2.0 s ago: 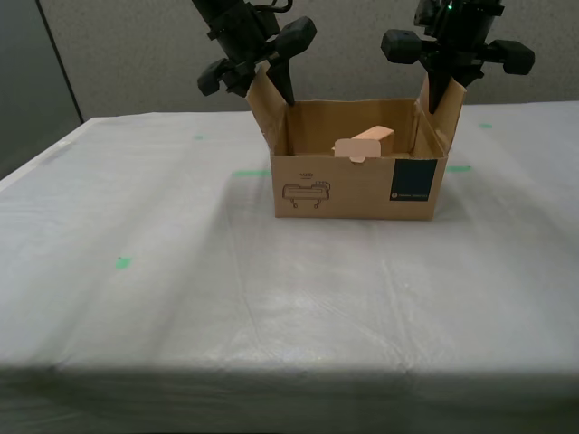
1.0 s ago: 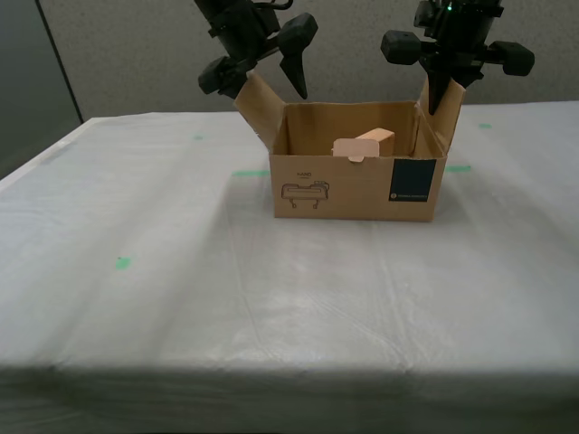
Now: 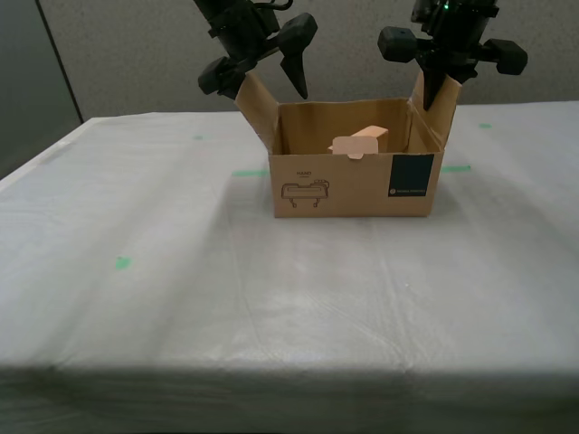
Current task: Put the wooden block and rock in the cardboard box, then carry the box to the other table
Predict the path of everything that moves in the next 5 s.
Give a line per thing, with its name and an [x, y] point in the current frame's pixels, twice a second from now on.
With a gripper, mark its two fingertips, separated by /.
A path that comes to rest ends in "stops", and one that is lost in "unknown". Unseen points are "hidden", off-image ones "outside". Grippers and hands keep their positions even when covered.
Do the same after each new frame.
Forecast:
left gripper: [259, 117]/[306, 99] [258, 117]/[306, 99] [260, 115]/[307, 97] [250, 110]/[298, 99] [246, 107]/[296, 95] [231, 64]/[280, 47] outside outside outside outside outside
right gripper: [426, 110]/[431, 111] [434, 111]/[440, 110] [418, 114]/[463, 108] [417, 115]/[468, 108] [417, 114]/[468, 107] [427, 62]/[483, 57] outside outside outside outside outside

